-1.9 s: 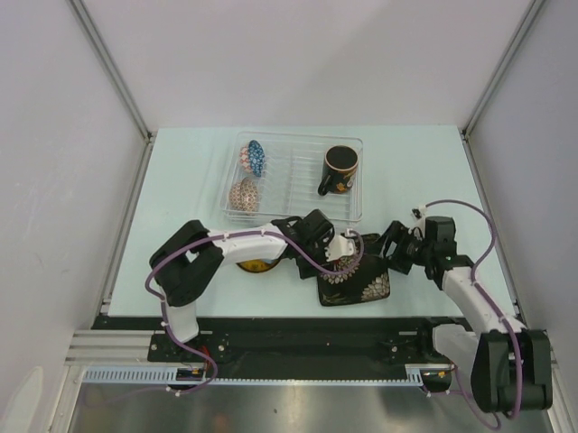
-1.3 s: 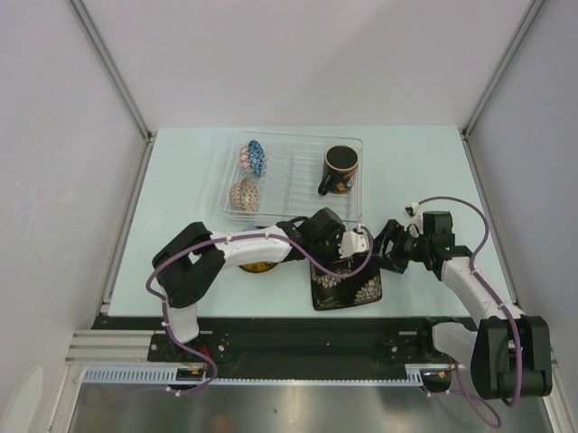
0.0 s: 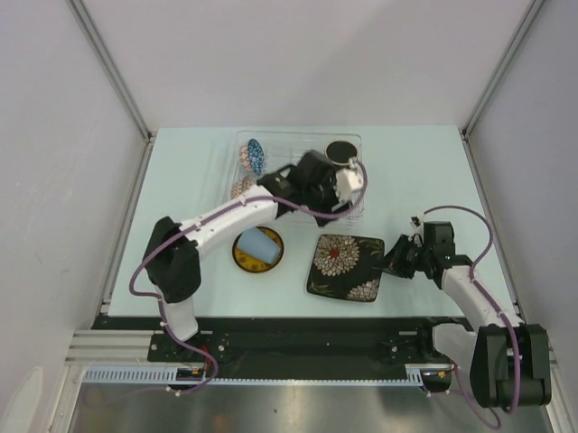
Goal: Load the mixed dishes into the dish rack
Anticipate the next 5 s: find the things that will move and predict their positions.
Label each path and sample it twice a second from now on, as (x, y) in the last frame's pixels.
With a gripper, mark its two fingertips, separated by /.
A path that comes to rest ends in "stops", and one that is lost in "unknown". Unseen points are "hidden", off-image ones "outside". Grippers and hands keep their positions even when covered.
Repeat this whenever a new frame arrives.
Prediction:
black floral square plate: (346, 268) (349, 252) (360, 193) (361, 184) (363, 186) (366, 186) (361, 181) (334, 169) (325, 160) stops
clear wire dish rack: (294, 179) (294, 179) (294, 179) (294, 179) (295, 180) (296, 181) (306, 190) (323, 209) stops
light blue cup: (258, 245) (258, 245) (258, 245) (258, 245) (258, 245) (258, 245) (259, 248) (262, 259) (263, 263) (263, 260) (263, 258)
yellow round plate: (258, 250) (258, 250) (258, 250) (258, 250) (258, 250) (258, 250) (259, 253) (262, 260) stops
blue patterned bowl: (253, 158) (253, 158) (253, 158) (253, 158) (254, 158) (256, 159) (267, 164) (285, 178) stops
brown patterned bowl: (244, 195) (244, 195) (244, 195) (244, 195) (245, 195) (247, 196) (256, 202) (269, 217) stops
black floral mug: (340, 165) (340, 162) hidden hidden hidden hidden hidden (372, 198) (373, 203) stops
robot's left gripper: (328, 197)/(336, 218) (239, 126)/(259, 138) (218, 155)/(239, 160) (218, 159)/(230, 161) (220, 157)/(235, 159) (234, 164)/(235, 164) (248, 170)/(249, 171) (266, 183)/(267, 184) stops
robot's right gripper: (374, 266)/(374, 266) (378, 250)/(378, 250) (399, 175)/(399, 175) (396, 179)/(396, 179) (397, 185)/(397, 185) (399, 184)/(399, 184) (398, 174)/(398, 174) (356, 153)/(356, 153) (334, 135)/(334, 135) (339, 140)/(339, 140) (343, 142)/(343, 142)

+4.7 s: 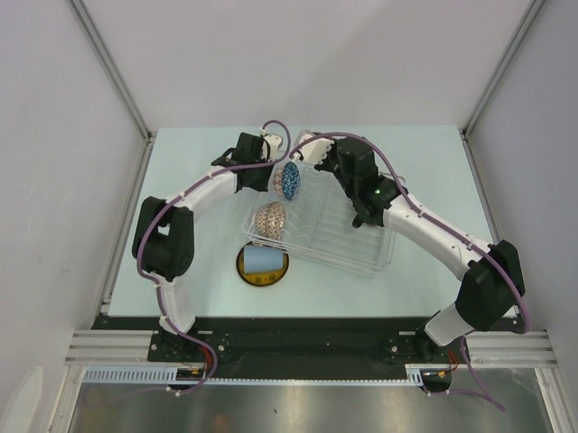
black floral square plate: (327, 160) (329, 162) (329, 163) (329, 170) stops
robot's right gripper: (341, 140)/(341, 140) (341, 146)/(341, 146) (339, 149)/(339, 149) (336, 153)/(336, 153) (331, 155)/(331, 155) (338, 153)/(338, 153) (349, 151)/(349, 151) (353, 150)/(353, 150) (338, 147)/(338, 147) (339, 147)/(339, 147) (346, 149)/(346, 149)

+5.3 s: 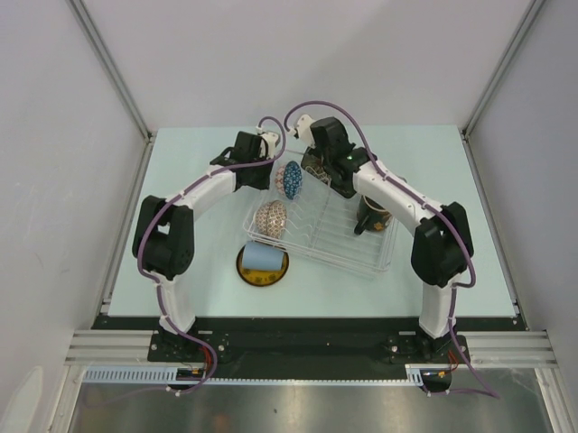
black floral square plate: (330, 172) (322, 168) (318, 164) (316, 163) (315, 161) (314, 165) (312, 169) (312, 167) (312, 165) (312, 165) (306, 164)
blue patterned bowl: (289, 180) (284, 177) (281, 177) (280, 179) (280, 179) (280, 181) (279, 183) (279, 183) (278, 182) (278, 182) (273, 183)
black floral mug: (375, 209) (371, 202) (370, 199) (370, 199) (370, 199) (370, 201) (369, 203) (369, 203) (369, 203) (369, 203) (365, 197)
robot's right gripper: (343, 146)/(343, 146) (326, 143)/(326, 143) (308, 140)/(313, 134) (300, 143)/(307, 136) (341, 132)/(358, 123) (338, 136)/(355, 131) (343, 157)/(359, 154) (357, 169)/(374, 166) (396, 189)/(413, 190) (392, 209)/(400, 210) (391, 205)/(392, 205)

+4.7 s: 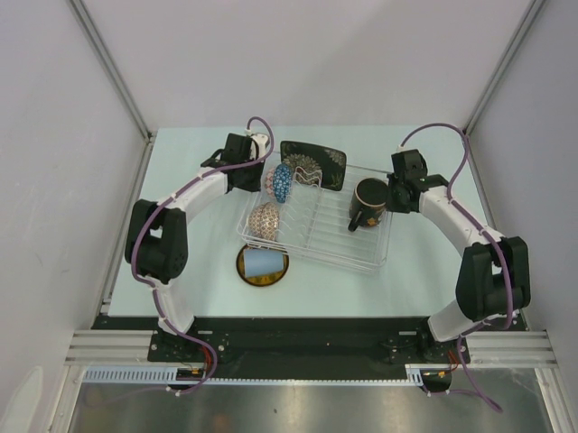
black floral square plate: (312, 165) (303, 163) (296, 166) (290, 168) (288, 169) (288, 169) (288, 169) (288, 169) (288, 169) (288, 169) (287, 161)
clear wire dish rack: (316, 211) (314, 207) (309, 209) (304, 211) (303, 212) (303, 212) (303, 212) (303, 212) (303, 212) (303, 212) (302, 203)
blue patterned bowl: (278, 182) (270, 184) (265, 187) (259, 189) (257, 190) (257, 190) (257, 190) (257, 190) (257, 190) (257, 190) (257, 183)
brown patterned bowl: (264, 221) (261, 223) (256, 226) (251, 229) (249, 230) (249, 230) (249, 230) (249, 230) (249, 230) (249, 230) (249, 221)
black floral mug: (369, 203) (362, 193) (356, 195) (350, 197) (348, 198) (348, 198) (348, 198) (348, 198) (348, 198) (348, 198) (348, 190)
robot's left gripper: (259, 186)/(260, 186) (254, 190)/(254, 190) (246, 193)/(246, 193) (230, 179)/(237, 181) (217, 176)/(225, 179) (228, 249)/(233, 255) (251, 262)/(255, 267) (248, 254)/(253, 258) stops
robot's right gripper: (392, 209)/(394, 209) (387, 198)/(387, 198) (376, 187)/(386, 188) (376, 171)/(402, 175) (380, 166)/(407, 169) (384, 173)/(413, 179) (388, 181)/(418, 187) (386, 182)/(420, 188) (357, 215)/(387, 214) (340, 272)/(358, 267) (349, 263)/(370, 261)

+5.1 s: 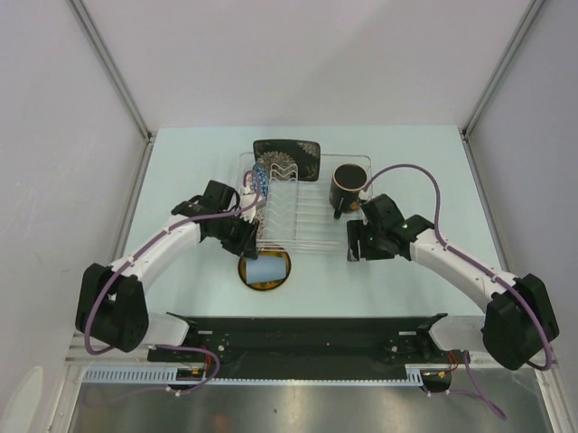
light blue cup: (266, 269) (266, 265) (266, 261) (266, 257) (266, 257) (268, 259) (270, 252) (282, 210) (303, 169) (313, 166) (321, 164)
blue patterned bowl: (256, 181) (257, 177) (257, 174) stops
brown patterned bowl: (249, 220) (250, 216) (250, 211) (250, 207) stops
robot's left gripper: (251, 253)/(256, 256) (247, 233)/(252, 236) (244, 253)/(248, 256) (247, 257)/(252, 259) (237, 253)/(254, 249) (256, 258)/(271, 256) (269, 254)/(269, 254) (279, 212)/(279, 212) (298, 170)/(298, 170) (308, 171)/(308, 171) (311, 163)/(311, 163)
robot's right gripper: (349, 258)/(370, 256) (345, 242)/(369, 241) (349, 244)/(377, 242) (354, 247)/(385, 244) (356, 250)/(387, 246) (356, 249)/(388, 246) (355, 250)/(386, 246) (341, 221)/(367, 219) (326, 169)/(333, 172) (321, 166)/(324, 168) (321, 165)/(323, 167)

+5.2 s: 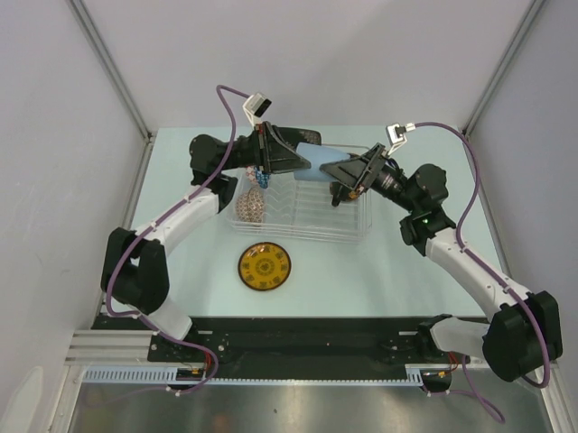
light blue cup: (322, 163) (334, 175) (343, 194) (347, 208) stops
robot's left gripper: (313, 164)/(311, 163) (269, 155)/(270, 151) (228, 171)/(245, 180) (228, 185)/(245, 193) (228, 187)/(245, 195) (228, 187)/(245, 195) (225, 187)/(242, 194) (226, 187)/(243, 195) (212, 218)/(229, 235) (222, 255)/(229, 279) (231, 251)/(234, 278)
robot's right gripper: (323, 165)/(326, 167) (339, 162)/(356, 163) (339, 208)/(361, 206) (338, 212)/(359, 207) (335, 216)/(356, 211) (331, 214)/(352, 210) (333, 220)/(362, 213) (343, 207)/(373, 201) (353, 195)/(386, 192) (333, 246)/(356, 240) (316, 268)/(336, 261)

